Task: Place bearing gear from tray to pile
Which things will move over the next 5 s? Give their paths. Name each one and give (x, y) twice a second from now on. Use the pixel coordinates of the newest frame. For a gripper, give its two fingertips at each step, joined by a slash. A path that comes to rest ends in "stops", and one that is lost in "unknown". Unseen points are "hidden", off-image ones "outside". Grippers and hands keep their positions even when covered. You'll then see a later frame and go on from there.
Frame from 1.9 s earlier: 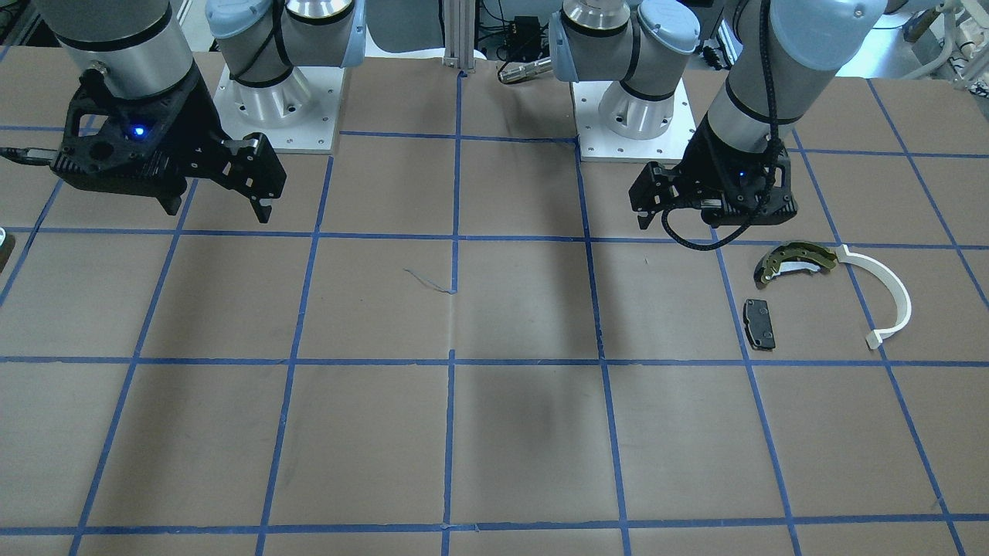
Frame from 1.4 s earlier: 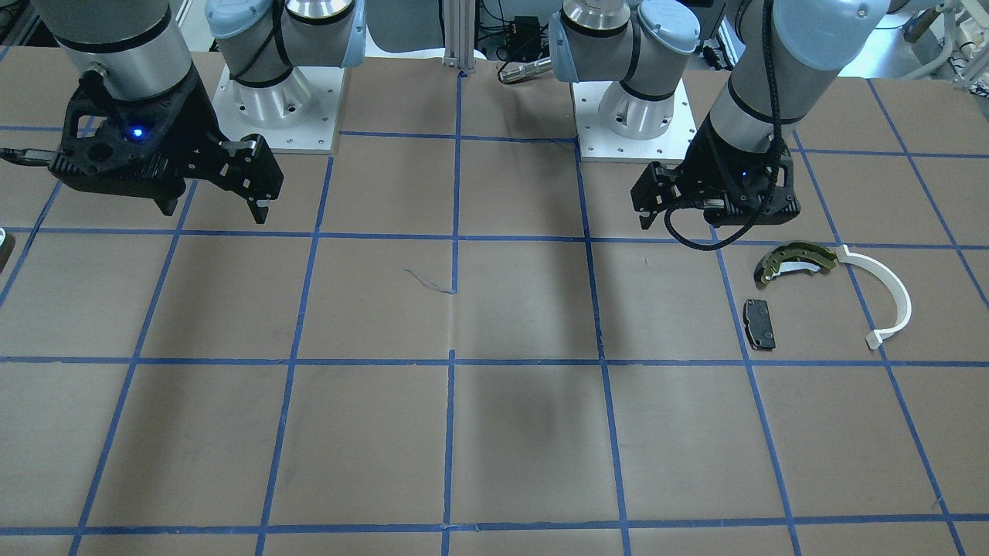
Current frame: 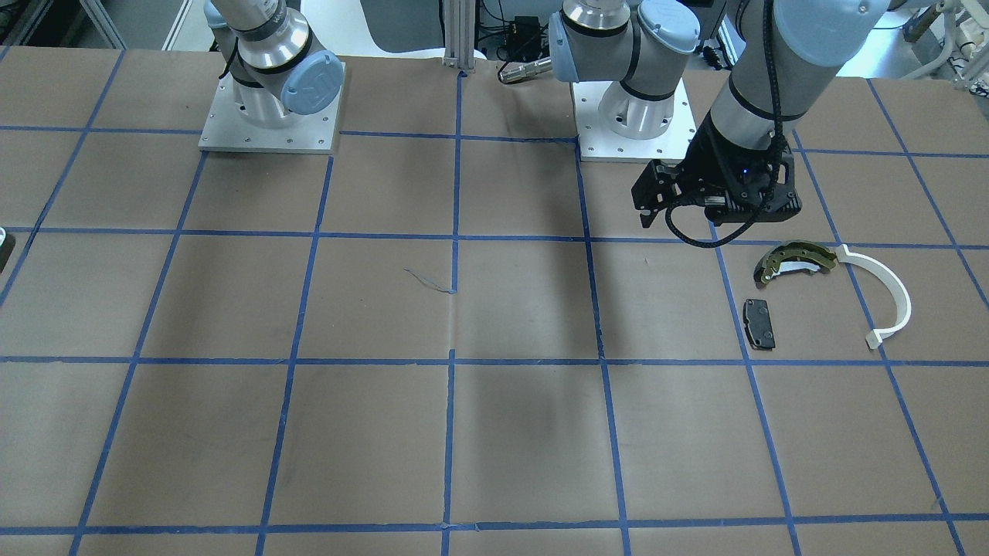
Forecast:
robot's right gripper: outside outside outside outside outside outside outside outside (84, 355)/(73, 358) (379, 331)/(370, 332) (479, 326)/(470, 326)

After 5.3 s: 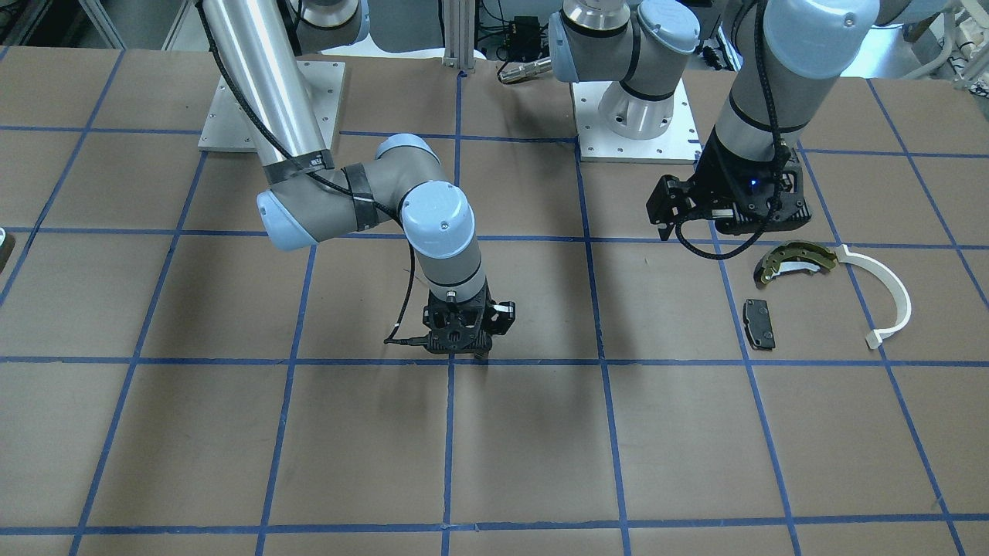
robot's left gripper: (729, 233)/(664, 239) (722, 235)/(657, 239) (669, 266)/(607, 267) (566, 310)/(506, 301) (517, 343)/(461, 330) (506, 371)/(455, 358) (494, 375)/(460, 366) (481, 369)/(469, 366) (501, 370)/(493, 368) (657, 379)/(647, 377) (781, 356)/(771, 354)
robot's right gripper: (487, 339)/(468, 340) (420, 340)/(361, 340) (172, 324)/(104, 329) outside outside outside outside outside outside outside outside

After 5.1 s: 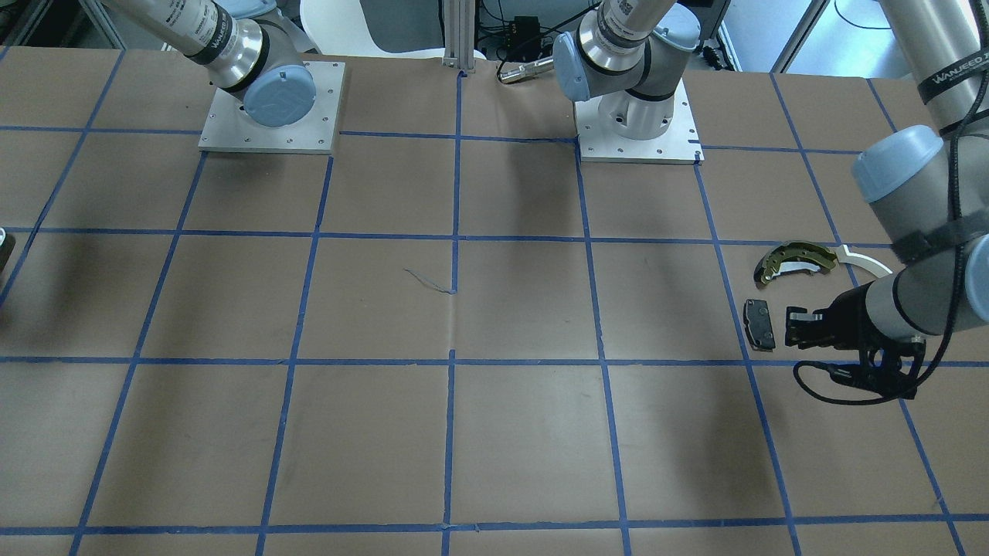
robot's left gripper: (796, 345)/(786, 343) (819, 332)/(810, 330) (811, 335)/(802, 334) (814, 338)/(806, 336) (817, 338)/(809, 337) (818, 338)/(810, 337) (814, 338)/(805, 337) (807, 331)/(799, 329) (795, 320)/(788, 319) (794, 321)/(785, 319) (814, 323)/(780, 319)
robot's right gripper: outside outside outside (121, 344)/(104, 347) (334, 351)/(319, 350) (433, 347)/(418, 346) (456, 349)/(441, 348) (465, 356)/(446, 354) (485, 364)/(438, 363) (403, 369)/(332, 366) (303, 297)/(223, 293)

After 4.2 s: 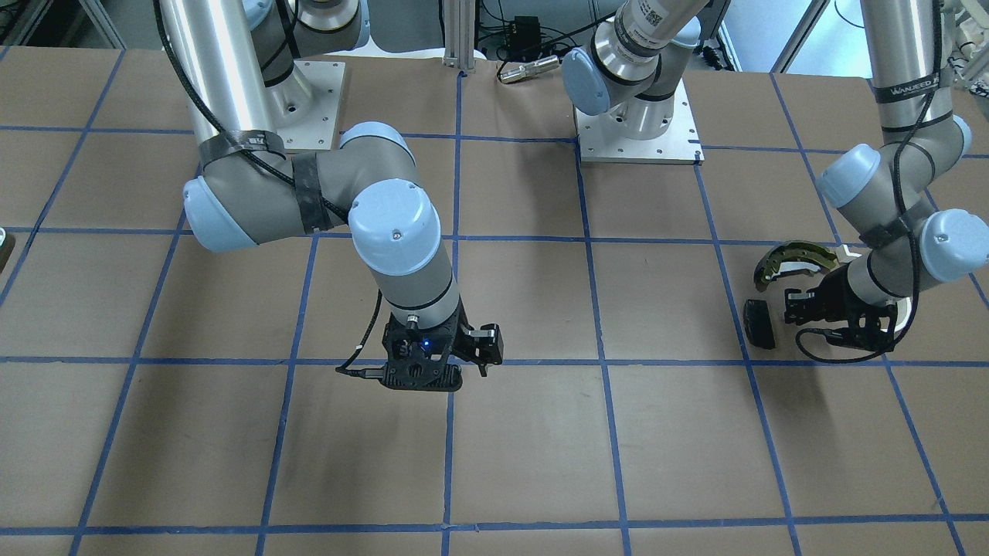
robot's left gripper: (795, 320)/(787, 319) (797, 321)/(784, 319) (825, 326)/(785, 322) (832, 350)/(781, 348) (721, 368)/(661, 367) (593, 381)/(532, 370) (509, 381)/(453, 365) (485, 380)/(437, 364) (467, 373)/(439, 363) (460, 370)/(447, 366) (470, 373)/(457, 369)
robot's right gripper: (479, 369)/(422, 367) (355, 352)/(279, 350) (297, 280)/(216, 278) (293, 270)/(210, 270) (286, 264)/(201, 265) (272, 251)/(185, 250) (271, 218)/(187, 215) (276, 222)/(194, 219) (288, 223)/(207, 221) stops

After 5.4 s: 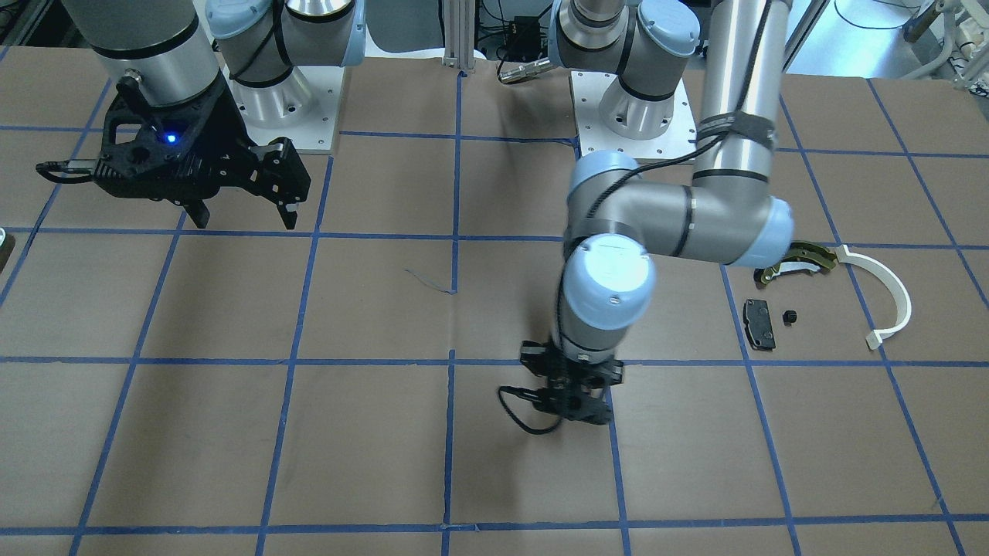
robot's left gripper: (566, 386)/(551, 383) (763, 382)/(747, 380) (867, 344)/(852, 342) (846, 325)/(833, 322) (826, 319)/(814, 316) (815, 313)/(803, 311) (813, 315)/(801, 312) (813, 318)/(800, 315) (833, 320)/(794, 312) (854, 326)/(802, 320) (848, 298)/(782, 296)

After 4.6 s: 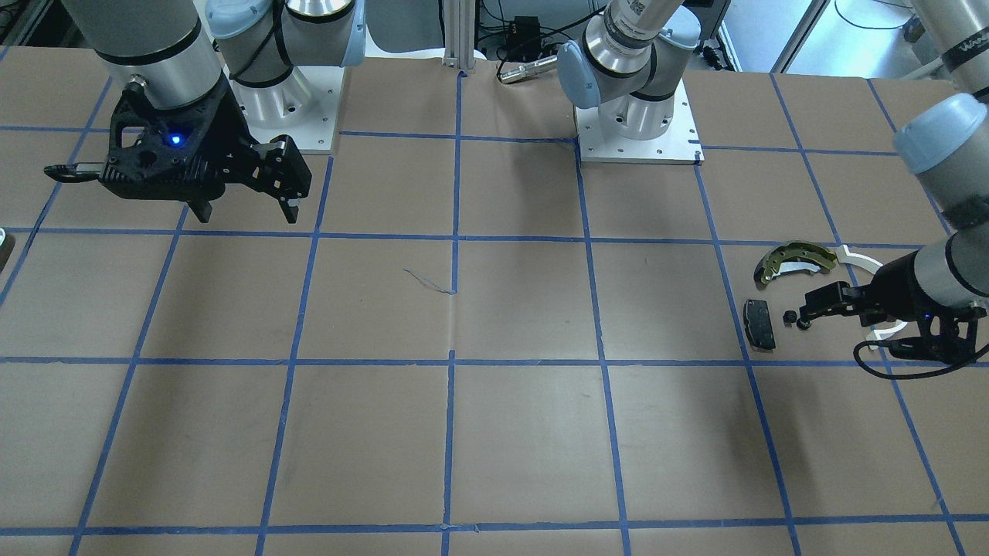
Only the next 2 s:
robot's left gripper: (857, 321)/(803, 317) (837, 297)/(769, 294) (751, 254)/(676, 252) (703, 216)/(632, 212) (696, 207)/(628, 203)

